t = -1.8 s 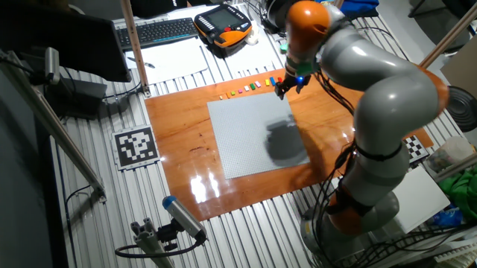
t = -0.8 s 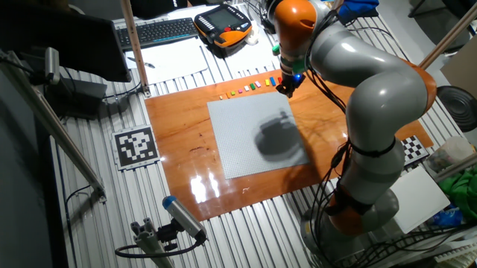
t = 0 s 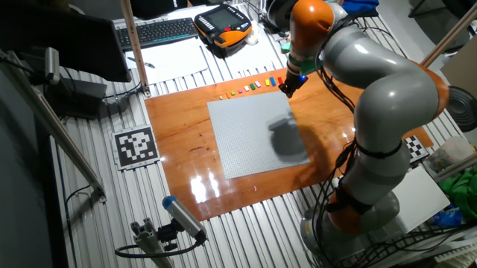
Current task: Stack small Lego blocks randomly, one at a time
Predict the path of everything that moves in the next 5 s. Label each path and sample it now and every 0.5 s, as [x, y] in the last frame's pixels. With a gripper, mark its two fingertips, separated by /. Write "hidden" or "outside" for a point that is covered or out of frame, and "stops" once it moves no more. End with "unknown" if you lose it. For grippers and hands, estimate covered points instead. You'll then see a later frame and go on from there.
gripper: [288, 97]/[288, 97] [288, 97]/[288, 97] [287, 94]/[287, 94] [286, 90]/[286, 90] [281, 83]/[281, 83] [281, 82]/[281, 82] [280, 77]/[285, 75] [277, 72]/[282, 70] [277, 75]/[283, 74] [277, 79]/[283, 78] [277, 81]/[282, 79]

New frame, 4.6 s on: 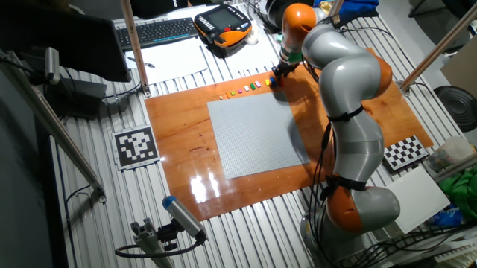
red Lego brick: [281, 81] [281, 81] [281, 81] [280, 81] [279, 82] [277, 87] [274, 98] [273, 100] stops
gripper: [277, 79]/[283, 78] [277, 81]/[282, 80] [276, 82]/[282, 81] [277, 83]/[282, 82] [277, 83]/[279, 82] [273, 88]/[277, 88] [271, 99]/[275, 98] [270, 101]/[273, 101] stops

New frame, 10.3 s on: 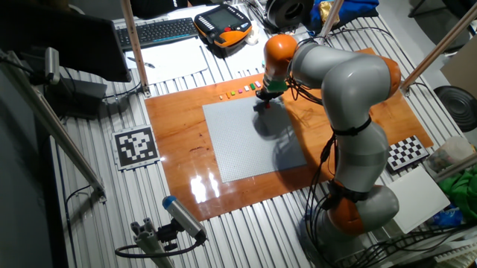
gripper: [265, 102]/[265, 102] [265, 103]/[265, 103] [264, 103]/[264, 103] [263, 95]/[265, 94] [264, 85]/[270, 84] [269, 79]/[275, 78] [270, 80]/[275, 79] [269, 82]/[275, 80] [270, 83]/[275, 81] stops

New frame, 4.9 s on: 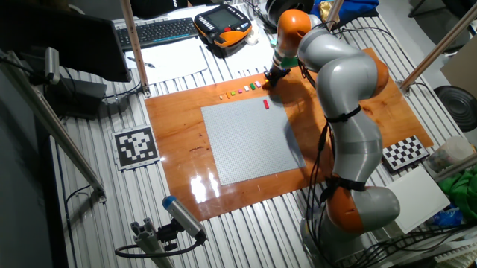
blue Lego brick: [272, 83] [271, 85] [268, 97] [267, 102] stops
gripper: [270, 83]/[273, 83] [268, 86]/[271, 86] [266, 97]/[269, 96] [263, 102]/[267, 101] stops

